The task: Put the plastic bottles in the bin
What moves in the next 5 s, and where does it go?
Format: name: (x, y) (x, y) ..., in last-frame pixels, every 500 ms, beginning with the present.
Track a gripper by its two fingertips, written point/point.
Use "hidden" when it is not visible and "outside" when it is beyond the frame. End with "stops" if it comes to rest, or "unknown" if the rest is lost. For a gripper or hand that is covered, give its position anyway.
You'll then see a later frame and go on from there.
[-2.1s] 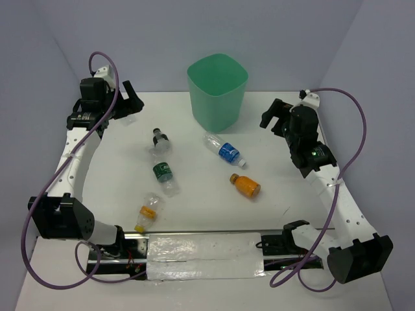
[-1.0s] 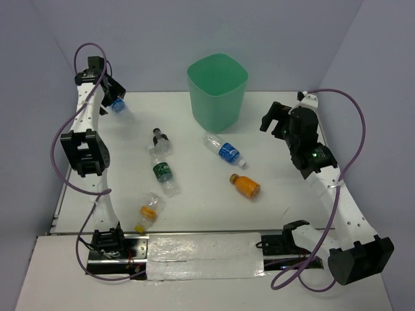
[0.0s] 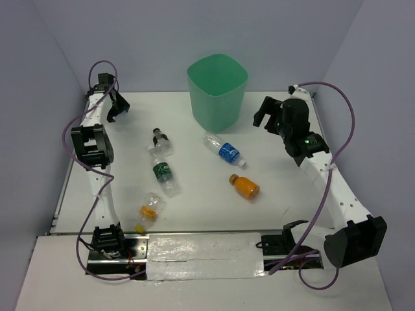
clear bottle with blue label: (119, 110) (125, 97) (167, 44) (213, 58) (218, 45) (219, 65) hidden hidden hidden hidden hidden
robot's left gripper: (114, 121)/(125, 112) (113, 114)/(125, 107) (158, 62)/(172, 63) (197, 78)/(207, 75) (206, 67)/(215, 63) (206, 75)/(220, 72) (198, 77)/(214, 73) (148, 121)/(170, 115) (148, 140)/(167, 134) (152, 141)/(170, 136) (153, 142)/(172, 138)
robot's right gripper: (256, 115)/(278, 122) (256, 113)/(278, 121) (258, 111)/(280, 119) (265, 115)/(288, 124) (265, 115)/(287, 124) (264, 119)/(286, 128) (261, 120)/(283, 128) (259, 121)/(281, 130) stops

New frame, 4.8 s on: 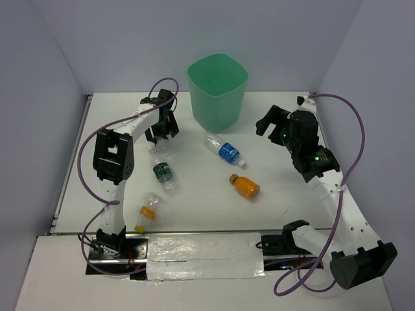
small bottle with black label: (161, 142) (164, 141) (167, 114) (181, 58) (207, 71) (216, 88) hidden hidden hidden hidden hidden
clear bottle with green label: (163, 172) (163, 172) (163, 172) (163, 172) (163, 172) (163, 172) (163, 172) (163, 172) (164, 172) (162, 163) (168, 73)
robot's left gripper: (153, 141)/(171, 136) (156, 141)/(171, 137) (159, 118)/(173, 114) (173, 56)/(188, 54) (202, 74)/(215, 69) (197, 71)/(213, 64) (145, 128)/(166, 120) (146, 163)/(166, 155) (154, 173)/(172, 165) (160, 170)/(169, 166) (165, 74)/(176, 70)
robot's right gripper: (258, 123)/(280, 131) (259, 123)/(280, 131) (259, 123)/(281, 131) (259, 123)/(281, 131) (263, 125)/(285, 134) (264, 126)/(286, 135) (261, 128)/(283, 137) (255, 142)/(277, 150) (256, 142)/(277, 149) (259, 142)/(281, 150) (260, 142)/(281, 150)

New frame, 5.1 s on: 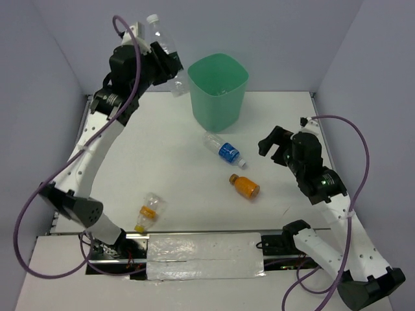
clear bottle with green label: (169, 57) (199, 62) (215, 81) (214, 87) stops
clear bottle with yellow cap: (148, 212) (148, 212) (148, 212) (148, 212) (148, 212) (148, 212) (147, 212) (158, 191) (172, 158) (201, 76) (209, 62)
robot's left gripper: (169, 66)/(180, 62) (203, 61)/(213, 58) (209, 70)/(227, 65) (163, 107)/(186, 105) (138, 189)/(161, 184) (140, 203)/(162, 196) (138, 208)/(160, 202) (142, 205)/(159, 201) (165, 151)/(183, 148) (194, 67)/(214, 66) (202, 52)/(221, 51)
robot's right gripper: (260, 142)/(282, 151) (263, 149)/(284, 157) (263, 152)/(284, 161) (261, 150)/(282, 159) (256, 148)/(277, 156) (255, 148)/(276, 156) (255, 148)/(276, 156) (255, 148)/(276, 156) (256, 148)/(277, 155) (259, 149)/(281, 157) (265, 156)/(286, 164)

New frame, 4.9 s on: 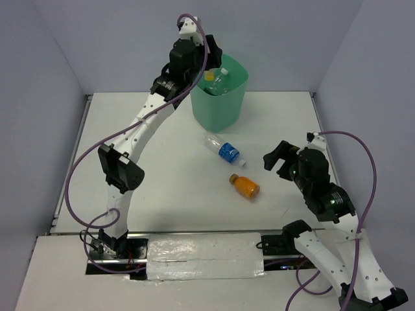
orange bottle: (246, 186) (246, 186) (246, 186) (245, 186) (241, 187) (233, 160) (215, 74) (213, 89) hidden hidden hidden
robot's left gripper: (203, 52)/(221, 50) (204, 65)/(225, 64) (169, 126)/(191, 121) (158, 147)/(180, 141) (157, 148)/(180, 142) (151, 150)/(173, 144) (138, 152)/(161, 143) (131, 162)/(154, 152) (131, 158)/(154, 150) (135, 156)/(158, 148) (134, 157)/(157, 149)
robot's right gripper: (265, 156)/(286, 164) (266, 156)/(287, 165) (248, 157)/(271, 160) (236, 185)/(258, 184) (233, 195)/(249, 192) (222, 172)/(239, 168) (206, 75)/(227, 74) (205, 66)/(230, 67) (232, 107)/(258, 105) (226, 158)/(246, 150) (222, 156)/(237, 147)

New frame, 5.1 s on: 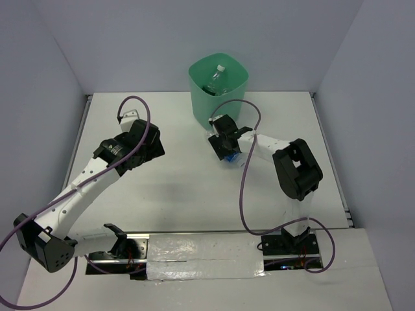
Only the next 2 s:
clear bottle with blue label: (226, 150) (222, 136) (216, 78) (217, 70) (220, 82)
robot's left gripper: (134, 157)/(157, 149) (131, 156)/(154, 148) (133, 154)/(155, 145) (123, 159)/(145, 148) (116, 156)/(139, 144)
robot's right gripper: (222, 156)/(235, 148) (221, 152)/(235, 145) (215, 73)/(234, 71) (206, 54)/(226, 57) (216, 58)/(240, 62)

